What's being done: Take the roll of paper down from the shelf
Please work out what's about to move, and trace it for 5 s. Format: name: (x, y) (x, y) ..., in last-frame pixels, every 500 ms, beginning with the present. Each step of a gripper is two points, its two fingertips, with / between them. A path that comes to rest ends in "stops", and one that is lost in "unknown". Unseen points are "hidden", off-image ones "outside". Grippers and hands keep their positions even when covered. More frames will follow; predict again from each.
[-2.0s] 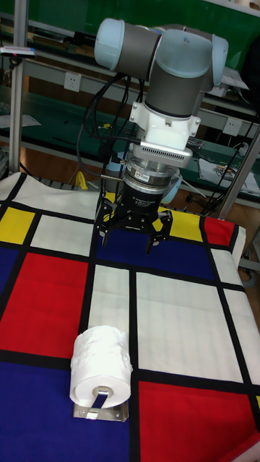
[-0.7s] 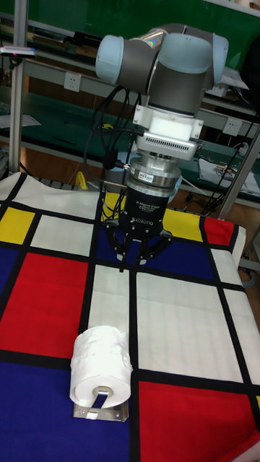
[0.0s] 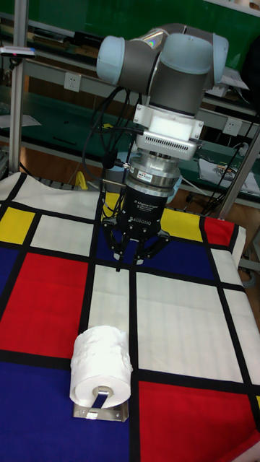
black two-finger gripper: (118, 271)/(131, 273) (119, 271)/(132, 273) (121, 272)/(134, 274) (122, 275)/(136, 278) (121, 279)/(134, 281) (121, 281)/(134, 283) (122, 285)/(135, 287) (123, 288)/(137, 291) (123, 297)/(136, 299) (122, 302)/(135, 304) (119, 303)/(133, 306)

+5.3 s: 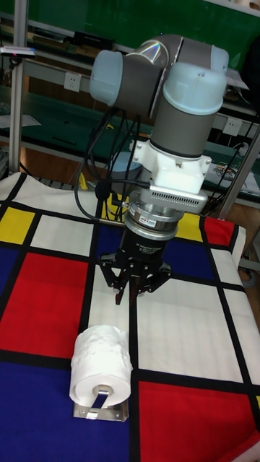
black two-finger gripper: (118, 304)/(132, 306) (119, 307)/(133, 309) (124, 311)/(132, 313) (128, 313)/(131, 313) (128, 308)/(132, 309) (126, 304)/(135, 306) (120, 300)/(141, 303) (116, 299)/(143, 303) (112, 300)/(142, 303) (108, 301)/(141, 304) (101, 307)/(137, 310)

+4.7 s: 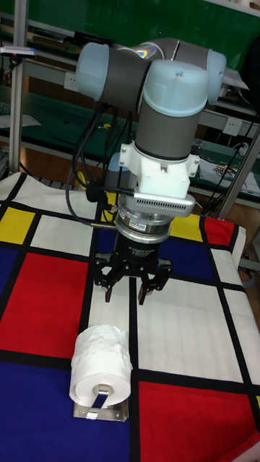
black two-finger gripper: (107, 302)/(141, 305) (98, 311)/(135, 314) (89, 320)/(131, 322) (87, 328)/(132, 330) (84, 336)/(133, 338) (83, 344)/(135, 346) (91, 352)/(143, 354) (89, 352)/(140, 352) (86, 351)/(137, 351) (83, 351)/(134, 350) (81, 352)/(132, 353)

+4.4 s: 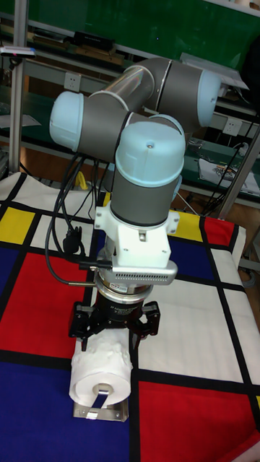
black two-finger gripper: (84, 351)/(135, 350) (82, 352)/(133, 353) (80, 353)/(131, 356) (80, 355)/(128, 359) (83, 358)/(126, 361) (85, 361)/(124, 363) (86, 361)/(123, 362) stops

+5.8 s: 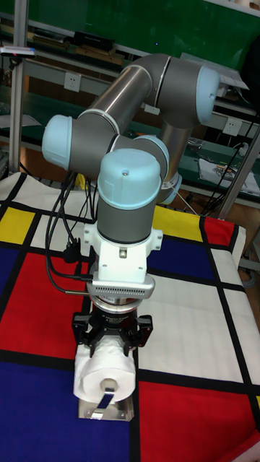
white toilet paper roll: (108, 362) (109, 359) (111, 356) (112, 352) (110, 349) (109, 345) (107, 340) (107, 333) (106, 326) (107, 320) (109, 314)
metal paper roll holder: (107, 380) (107, 380) (108, 380) (108, 380) (108, 381) (108, 383) (108, 382) (108, 379) (107, 376) (107, 374) (108, 372)
black two-finger gripper: (91, 357)/(126, 356) (92, 354)/(128, 352) (94, 350)/(129, 349) (95, 346)/(130, 345) (93, 343)/(128, 341) (91, 339)/(126, 337) (90, 334)/(125, 332) (90, 327)/(124, 325) (89, 321)/(123, 318) (90, 315)/(123, 312) (92, 310)/(124, 308)

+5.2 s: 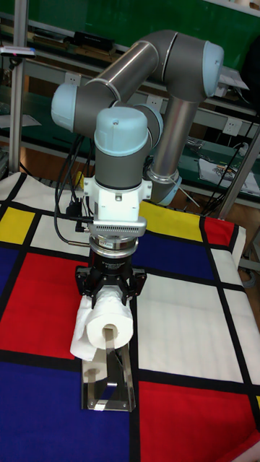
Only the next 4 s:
white toilet paper roll: (109, 312) (108, 304) (107, 295) (109, 289) (111, 282) (113, 278) (114, 283) (114, 288) (115, 292)
black two-finger gripper: (93, 308)/(125, 306) (92, 300)/(123, 297) (92, 291)/(122, 289) (94, 284)/(124, 282) (97, 278)/(126, 276) (98, 273)/(128, 271) (97, 274)/(129, 272) (95, 276)/(131, 272) (94, 277)/(133, 272)

